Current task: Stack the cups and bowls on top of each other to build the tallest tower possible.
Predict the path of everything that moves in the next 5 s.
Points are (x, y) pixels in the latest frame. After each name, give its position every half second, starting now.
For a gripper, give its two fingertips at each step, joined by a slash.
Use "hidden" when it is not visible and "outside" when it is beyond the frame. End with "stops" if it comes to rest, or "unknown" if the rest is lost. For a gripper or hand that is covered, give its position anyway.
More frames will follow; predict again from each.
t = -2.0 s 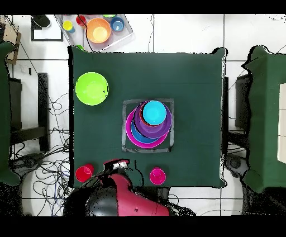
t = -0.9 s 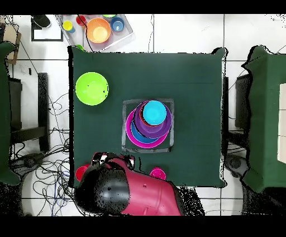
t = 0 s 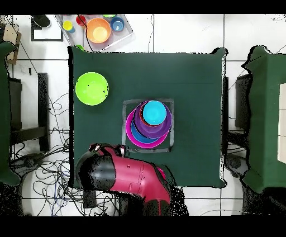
gripper: (108, 144)/(118, 145) (111, 144)/(120, 145) (106, 148)/(115, 149) (89, 158)/(99, 160) (88, 163)/(97, 165) (96, 166)/(105, 168) (93, 180)/(101, 182) (87, 186)/(95, 187) (88, 191)/(96, 193) (90, 192)/(99, 194) (89, 193)/(97, 195)

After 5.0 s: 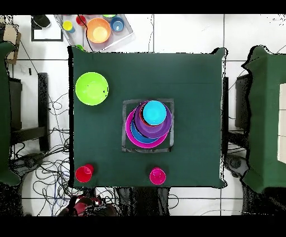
red cup: (84, 173) (84, 173) (84, 170) (85, 167) (85, 166) (84, 164) (82, 158) (84, 153) (84, 155) stops
gripper: (89, 194)/(97, 195) (87, 190)/(95, 191) (83, 180)/(91, 182) (82, 173)/(90, 175) (82, 173)/(90, 175) (78, 170)/(86, 172) (75, 162)/(84, 164) (78, 158)/(86, 161) (78, 157)/(86, 160) (79, 158)/(87, 161) (87, 154)/(95, 157)

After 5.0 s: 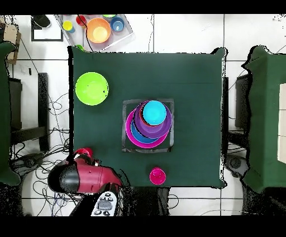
red cup: (83, 156) (84, 156) (83, 156) (83, 156) (85, 157) (88, 157) (83, 158) (81, 151) (82, 135) (78, 128) hidden
gripper: (90, 153)/(97, 157) (91, 155)/(99, 159) (84, 158)/(92, 162) (86, 158)/(94, 161) (94, 155)/(101, 158) (90, 159)/(98, 162) (88, 160)/(89, 161) (88, 153)/(88, 153) (90, 135)/(90, 135) (85, 131)/(85, 131) (96, 118)/(96, 118)

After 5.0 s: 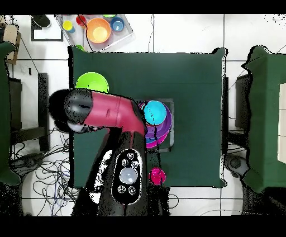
red cup: hidden (121, 95) (150, 92) (170, 89) (165, 93) (155, 99) (150, 102) (146, 109) (146, 117) (146, 121) (146, 121)
gripper: (91, 122)/(91, 122) (126, 107)/(126, 107) (168, 99)/(168, 99) (185, 94)/(185, 94) (175, 96)/(175, 96) (164, 103)/(164, 103) (160, 102)/(160, 102) (156, 110)/(156, 110) (154, 121)/(154, 121) (154, 124)/(154, 124) (154, 124)/(154, 124)

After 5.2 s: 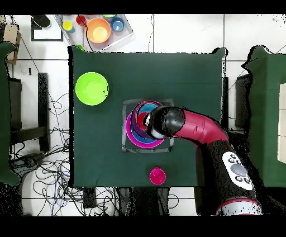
red cup: (146, 120) (149, 114) (150, 112) (155, 112) (157, 112) hidden hidden (157, 112) stops
gripper: (153, 124)/(154, 124) (150, 120)/(158, 124) (151, 119)/(160, 123) (150, 127)/(160, 131) (152, 127)/(163, 131) (136, 126)/(146, 129) (123, 126)/(133, 130) (143, 128)/(152, 133) (147, 139)/(155, 144) (139, 154)/(147, 159) (140, 158)/(148, 162)

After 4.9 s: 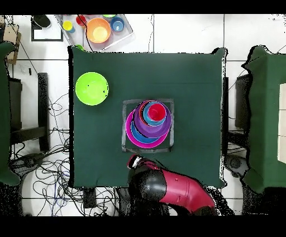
gripper: (139, 158)/(148, 162) (145, 161)/(153, 164) (145, 161)/(154, 164) (144, 164)/(152, 166) (147, 166)/(155, 168) (148, 166)/(157, 169) (146, 166)/(154, 168) (147, 168)/(155, 170) (149, 171)/(157, 173) (146, 174)/(154, 176) (143, 176)/(151, 178)

